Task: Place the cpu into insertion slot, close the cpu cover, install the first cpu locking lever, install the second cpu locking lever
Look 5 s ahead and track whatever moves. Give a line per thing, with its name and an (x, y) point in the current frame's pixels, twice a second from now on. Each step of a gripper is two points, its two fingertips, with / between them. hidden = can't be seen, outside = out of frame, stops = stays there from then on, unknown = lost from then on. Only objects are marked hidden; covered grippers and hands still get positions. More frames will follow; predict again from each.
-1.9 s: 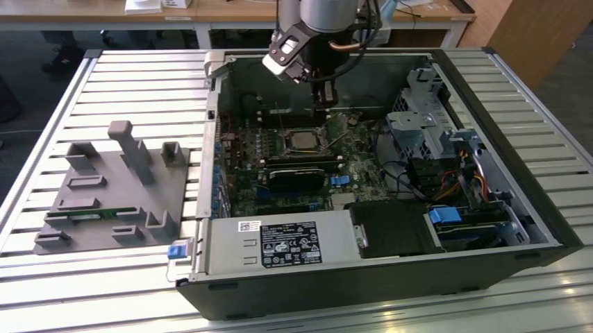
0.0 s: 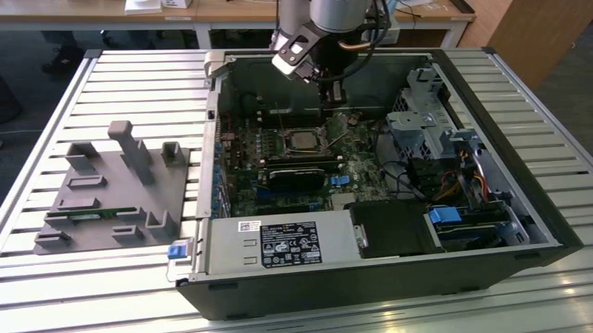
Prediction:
gripper: (325, 121)/(325, 121) (328, 121)/(328, 121) (333, 122)/(333, 121) (334, 122)/(334, 121) (335, 123)/(335, 122) (337, 123)/(337, 122) (340, 123)/(340, 122) (342, 122)/(342, 121) (345, 122)/(345, 121) (348, 122)/(348, 121) (351, 121)/(351, 121)

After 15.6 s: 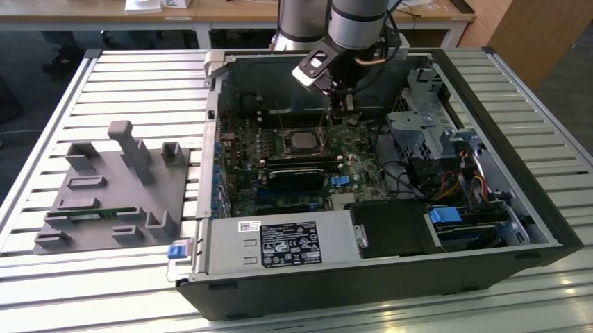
gripper: (335, 128)/(335, 127) (333, 128)/(332, 127) (330, 128)/(330, 128) (329, 129)/(329, 128) (325, 130)/(325, 130) (324, 133)/(324, 132) stops

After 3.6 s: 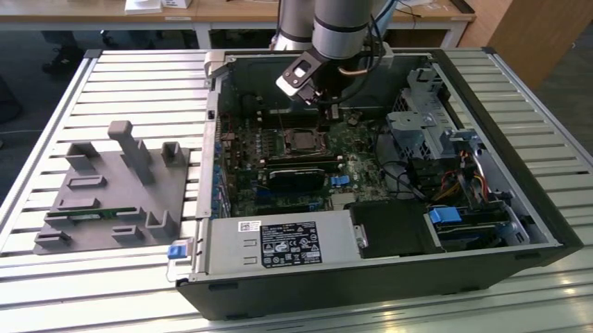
gripper: (323, 135)/(323, 134) (322, 135)/(322, 135) (322, 136)/(322, 135) (322, 136)/(322, 136) (321, 137)/(321, 136) (320, 137)/(320, 137) (317, 139)/(317, 138) (314, 140)/(314, 139) (312, 140)/(312, 140) stops

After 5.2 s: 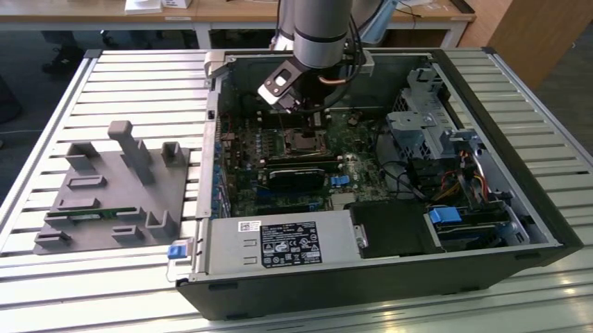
metal cpu locking lever: (314, 142) (313, 143) (311, 144) (310, 145) (308, 147) stops
gripper: (309, 141)/(309, 140) (307, 141)/(307, 140) (304, 141)/(303, 140) (301, 141)/(301, 141) (297, 142)/(297, 141) (296, 144)/(296, 144) (296, 146)/(295, 145) (296, 147)/(296, 146) (297, 146)/(297, 146) stops

